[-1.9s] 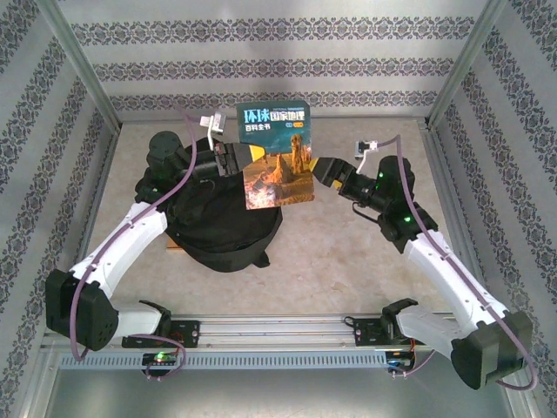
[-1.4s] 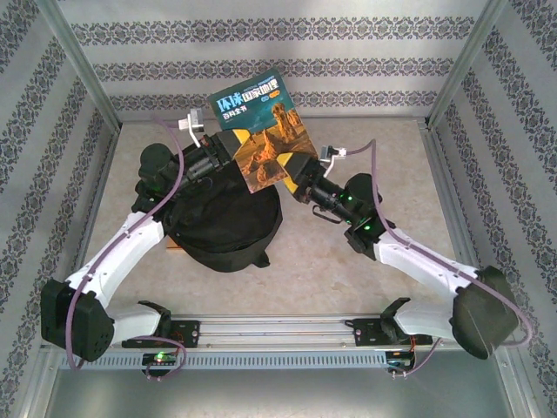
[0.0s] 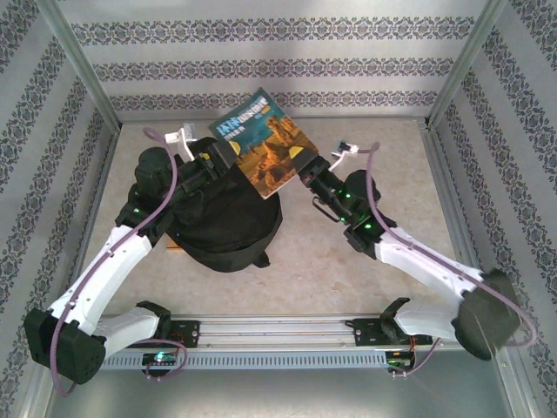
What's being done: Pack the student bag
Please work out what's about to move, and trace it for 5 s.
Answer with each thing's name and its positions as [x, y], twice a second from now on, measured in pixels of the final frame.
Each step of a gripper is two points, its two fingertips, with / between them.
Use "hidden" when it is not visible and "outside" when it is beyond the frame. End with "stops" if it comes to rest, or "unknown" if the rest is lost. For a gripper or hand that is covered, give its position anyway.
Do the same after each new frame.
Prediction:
teal and orange geography book: [264, 144] [327, 173] [333, 190] [329, 196] [326, 195] [314, 190] [289, 201] [264, 211] [243, 209] [228, 198] [208, 196]
robot's left gripper: [229, 153]/[239, 146] [245, 202]/[267, 212] [240, 224]/[259, 243] [242, 230]/[254, 242] [245, 232]/[246, 233] [222, 194]/[222, 194] [217, 191]/[218, 191] [215, 184]/[215, 184] [218, 185]/[218, 185] [218, 181]/[218, 181] [218, 181]/[219, 181]
robot's right gripper: [292, 150]/[293, 151] [350, 173]/[351, 175] [350, 188]/[351, 190] [347, 192]/[348, 193] [344, 191]/[346, 192] [333, 185]/[334, 186] [324, 187]/[325, 189] [290, 213]/[291, 215] [267, 197]/[267, 200] [254, 184]/[254, 187] [231, 194]/[232, 196]

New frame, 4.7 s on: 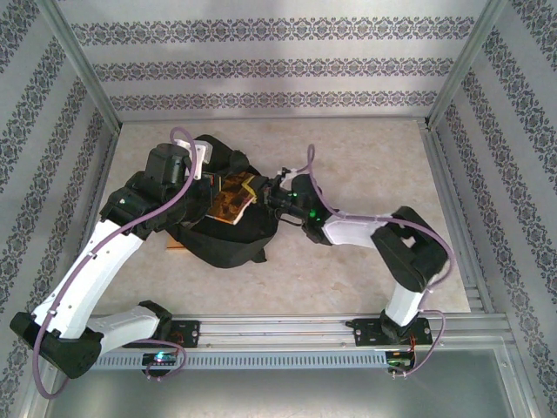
teal and orange geography book: [221, 196] [198, 197] hidden hidden hidden hidden hidden hidden hidden hidden hidden
black backpack: [207, 201] [207, 201] [210, 195] [219, 185] [259, 161] stops
black book with orange lettering: hidden hidden hidden [231, 220] [231, 220] [231, 220] [231, 220] [237, 222] [243, 239] [246, 263] [246, 263]
robot's left gripper: [218, 180]/[218, 180] [219, 181]/[220, 181] [222, 180]/[223, 181] [211, 181]/[229, 184] [206, 194]/[227, 196] [203, 205]/[223, 205] [217, 220]/[235, 217] [235, 235]/[253, 234] [257, 259]/[272, 263] [221, 269]/[240, 265] [217, 274]/[230, 269]
robot's right gripper: [244, 184]/[244, 186] [219, 186]/[220, 188] [208, 171]/[209, 173] [241, 143]/[242, 147] [283, 135]/[285, 143] [313, 151]/[321, 161] [311, 176]/[324, 180] [298, 204]/[310, 206] [299, 210]/[312, 211] [273, 245]/[284, 246] [261, 254]/[272, 256]

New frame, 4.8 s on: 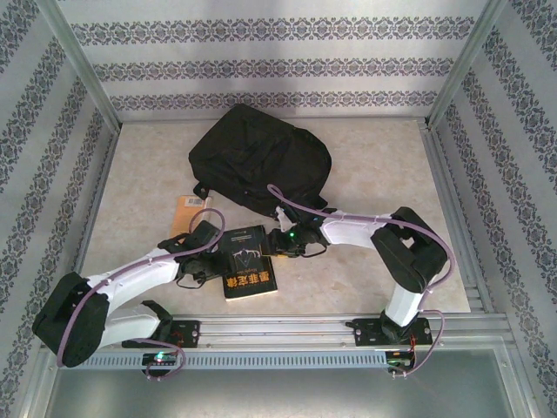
black book with orange lettering: [246, 263] [245, 262] [246, 260] [247, 258] [248, 256] [251, 255] [261, 252] [263, 228] [268, 225] [268, 203] [262, 178]
robot's left gripper: [215, 274]/[232, 268] [224, 271]/[232, 269] [226, 270]/[232, 268] [228, 270]/[233, 268] [235, 267]/[238, 265] [236, 267]/[238, 266] [232, 254]/[246, 249] [240, 218]/[256, 223] [257, 218]/[258, 220] [255, 197]/[255, 197] [247, 172]/[247, 171]
robot's right gripper: [263, 253]/[274, 255] [258, 252]/[269, 256] [259, 244]/[268, 249] [260, 246]/[268, 250] [249, 247]/[256, 251] [250, 252]/[253, 253] [264, 250]/[266, 250] [271, 227]/[271, 226] [278, 227]/[278, 226] [287, 205]/[292, 203] [289, 192]/[288, 193]

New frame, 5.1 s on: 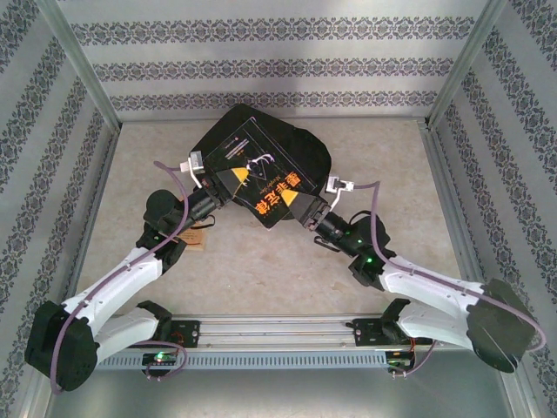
black book with orange lettering: [260, 172] [261, 172] [386, 181] [384, 191] [379, 198] [357, 191] [333, 181] [308, 184] [273, 168] [252, 158] [268, 162]
robot's left gripper: [246, 172]/[246, 171] [247, 173]/[248, 171] [281, 165]/[300, 170] [299, 180]/[317, 195] [304, 186]/[308, 190] [293, 168]/[293, 168] [269, 149]/[270, 149] [271, 149]/[272, 150] [271, 146]/[272, 146] stops
robot's right gripper: [284, 192]/[284, 193] [282, 191]/[283, 192] [386, 196]/[388, 198] [391, 209]/[394, 212] [384, 209]/[387, 211] [364, 201]/[367, 203] [344, 191]/[345, 194] [320, 189]/[321, 192] [291, 178]/[292, 181] [261, 154]/[262, 157] [267, 162]/[276, 175]

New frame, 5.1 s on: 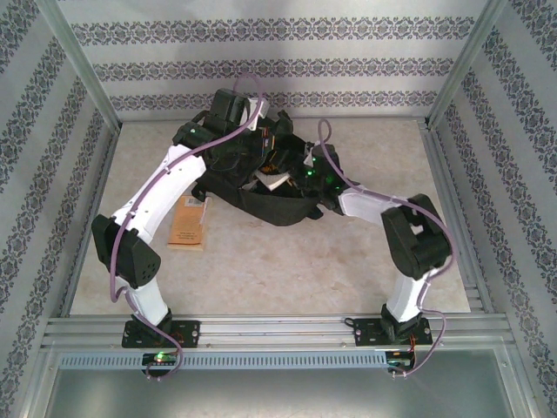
black book with orange lettering: [272, 164] [277, 167] [282, 170] [284, 171] hidden hidden hidden hidden hidden hidden hidden
small orange paperback: [189, 223] [189, 223] [189, 223] [189, 223] [189, 223] [195, 229] [207, 248] stops
robot's left gripper: [271, 142]/[271, 142] [272, 143]/[272, 143] [272, 143]/[272, 143] [260, 161]/[280, 163] [190, 209]/[211, 198] [193, 224]/[211, 209] [203, 256]/[223, 242] [182, 256]/[202, 242] [188, 256]/[201, 246] [189, 256]/[201, 246] [192, 252]/[202, 244]
robot's right gripper: [272, 160]/[282, 173] [283, 167]/[297, 180] [293, 160]/[315, 175] [337, 158]/[363, 173] [301, 188]/[321, 188] [287, 200]/[305, 197] [274, 212]/[285, 210] [231, 242]/[243, 241] [219, 241]/[232, 242] [217, 242]/[227, 243] [215, 242]/[221, 243]

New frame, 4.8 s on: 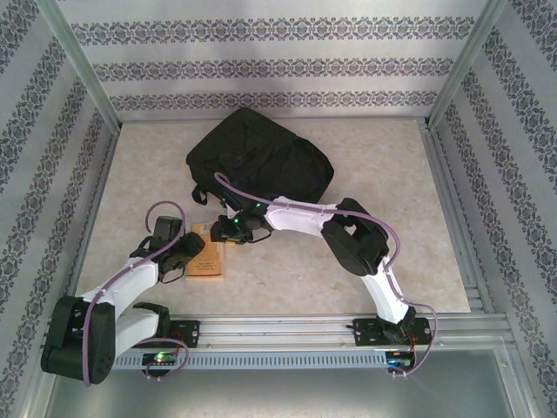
small orange paperback: [205, 251] [209, 248] [230, 219] [236, 214] [237, 209] [229, 189] [224, 181] [225, 184] [339, 168] [381, 194] [377, 195]
robot's left gripper: [191, 254]/[201, 245] [193, 251]/[205, 240] [199, 228]/[217, 217] [229, 212]/[235, 205] [235, 206]/[236, 204] [223, 186]/[224, 182] [217, 178]/[217, 175] [218, 183]/[217, 178] [259, 166]/[275, 161] [306, 186]/[325, 197] [309, 191]/[319, 197]
robot's right gripper: [214, 241]/[224, 242] [221, 240]/[222, 240] [241, 213]/[242, 213] [249, 211]/[250, 211] [255, 202]/[263, 206] [253, 197]/[265, 213] [244, 188]/[250, 205] [243, 188]/[243, 191] [347, 174]/[349, 178] [388, 196]/[391, 200] [384, 199]/[387, 202]

